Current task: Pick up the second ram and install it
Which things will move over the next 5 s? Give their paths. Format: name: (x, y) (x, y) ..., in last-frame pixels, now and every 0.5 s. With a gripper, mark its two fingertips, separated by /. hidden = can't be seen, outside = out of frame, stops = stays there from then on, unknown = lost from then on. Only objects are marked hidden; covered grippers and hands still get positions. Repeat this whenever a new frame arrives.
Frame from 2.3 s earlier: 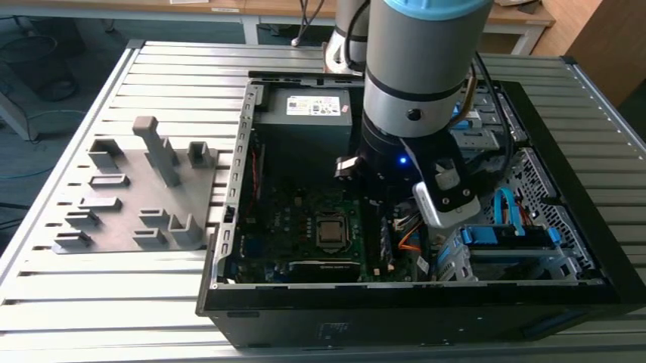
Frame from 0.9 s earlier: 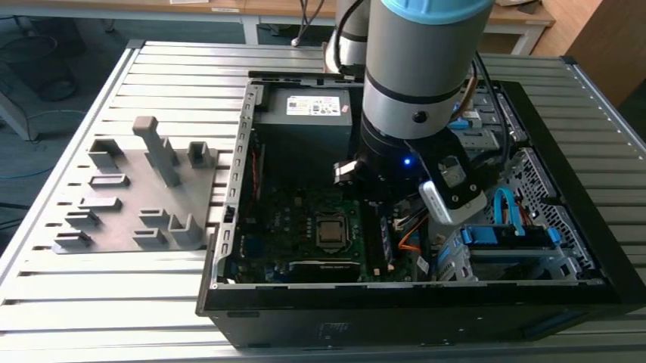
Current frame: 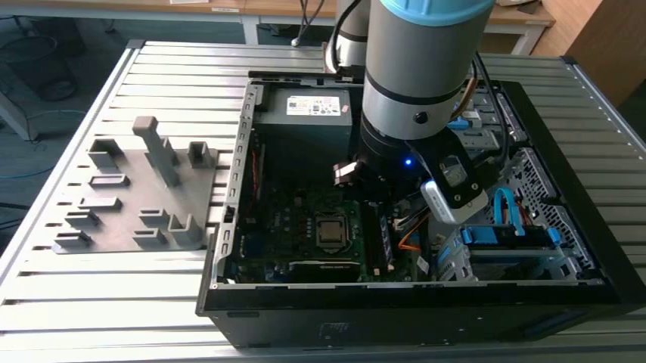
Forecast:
gripper: (384, 211)/(381, 211) (384, 211)/(381, 212) (384, 217)/(382, 217) (383, 220)/(381, 220) (382, 222)/(380, 222) (381, 223)/(378, 223) stops

